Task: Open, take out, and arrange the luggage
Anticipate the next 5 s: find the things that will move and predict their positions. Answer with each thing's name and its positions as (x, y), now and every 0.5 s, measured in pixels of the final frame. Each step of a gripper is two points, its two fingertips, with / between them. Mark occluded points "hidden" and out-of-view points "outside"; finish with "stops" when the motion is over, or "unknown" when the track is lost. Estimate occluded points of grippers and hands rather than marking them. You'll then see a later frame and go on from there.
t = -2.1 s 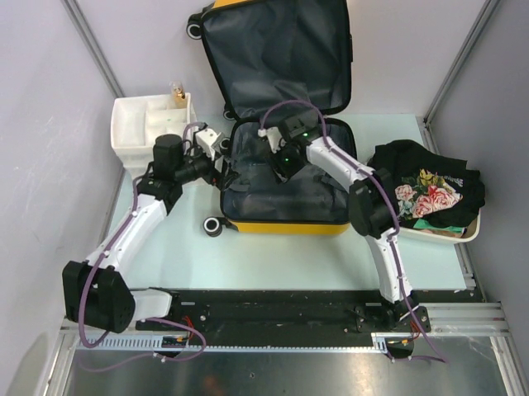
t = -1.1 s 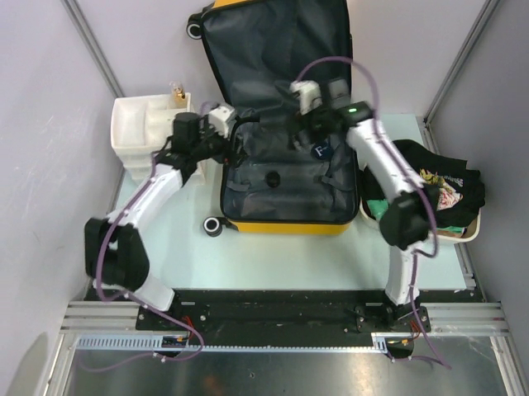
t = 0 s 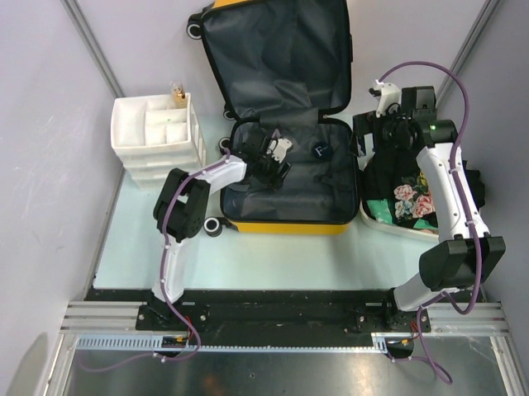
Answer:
robot's left gripper: (268, 175)/(282, 186) (269, 169)/(277, 176) (163, 97)/(177, 102) (124, 106)/(138, 105) (127, 114)/(140, 113) (127, 117)/(140, 116) (121, 109)/(141, 108) (120, 81)/(148, 84) (140, 113)/(169, 117) (144, 114)/(174, 119) (146, 114)/(175, 119)
robot's right gripper: (349, 149)/(375, 141) (345, 149)/(369, 141) (331, 150)/(354, 142) (327, 152)/(349, 144) (329, 152)/(352, 144) (329, 152)/(353, 144) (329, 152)/(352, 144) (323, 155)/(344, 146) (307, 161)/(328, 151) (312, 156)/(333, 148) (312, 159)/(327, 153)

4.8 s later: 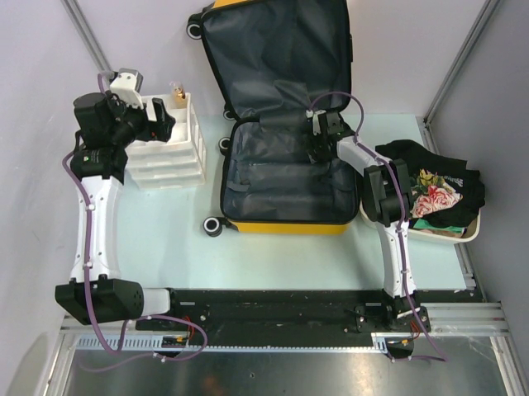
robot's left gripper: (144, 114)/(174, 119) (163, 117)/(190, 124) (187, 141)/(211, 148) (227, 158)/(250, 169) (260, 175)/(284, 181) (271, 180)/(294, 186) (273, 180)/(291, 185) (270, 167)/(286, 172) (148, 119)/(169, 117) (111, 139)/(131, 133) (115, 133)/(133, 127)
robot's right gripper: (313, 159)/(329, 153) (291, 162)/(304, 152) (277, 187)/(287, 175) (287, 174)/(306, 161) (344, 143)/(369, 134) (349, 157)/(375, 148) (351, 156)/(377, 148) (350, 156)/(376, 148) (332, 162)/(355, 153) (326, 160)/(349, 150) (328, 161)/(351, 151)

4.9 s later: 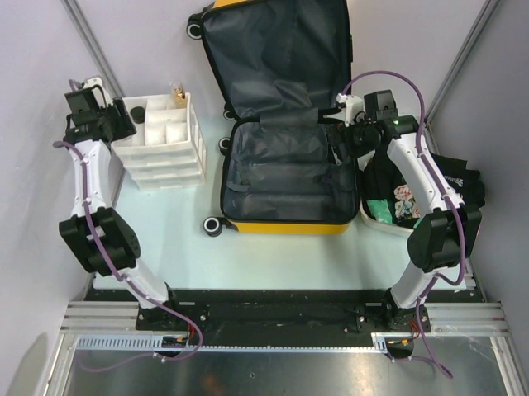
white basket of clothes: (422, 196) (422, 196) (422, 196) (422, 196) (422, 196) (422, 196) (422, 196) (422, 196) (422, 196) (422, 197) (425, 208)
robot's left gripper: (113, 132)/(132, 127) (118, 137)/(142, 131) (106, 119)/(136, 114) (178, 111)/(207, 122) (207, 139)/(231, 149) (229, 144)/(251, 153) (232, 140)/(255, 150) (233, 140)/(256, 149) (234, 135)/(257, 144) (231, 141)/(254, 151) (227, 146)/(251, 156)
robot's right gripper: (327, 161)/(350, 151) (329, 162)/(352, 152) (334, 144)/(358, 134) (342, 71)/(371, 58) (334, 73)/(362, 62) (333, 106)/(359, 98) (335, 113)/(361, 105) (366, 126)/(394, 119) (387, 150)/(414, 145) (393, 136)/(418, 137) (378, 166)/(397, 167)

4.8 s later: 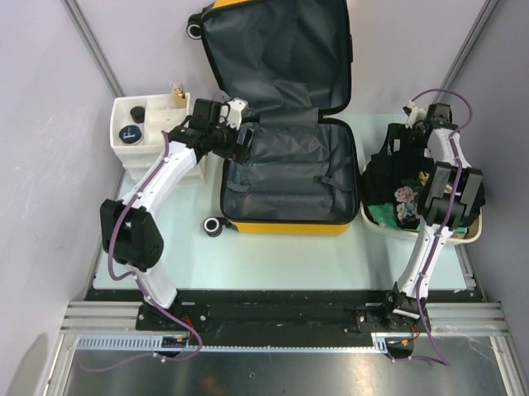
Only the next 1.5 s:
white basket of clothes: (422, 199) (431, 227) stops
robot's left gripper: (227, 147)/(251, 157) (227, 146)/(251, 156) (223, 125)/(248, 135) (180, 120)/(212, 128)
robot's right gripper: (381, 156)/(401, 157) (385, 180)/(406, 183) (390, 135)/(414, 136) (349, 140)/(374, 131)

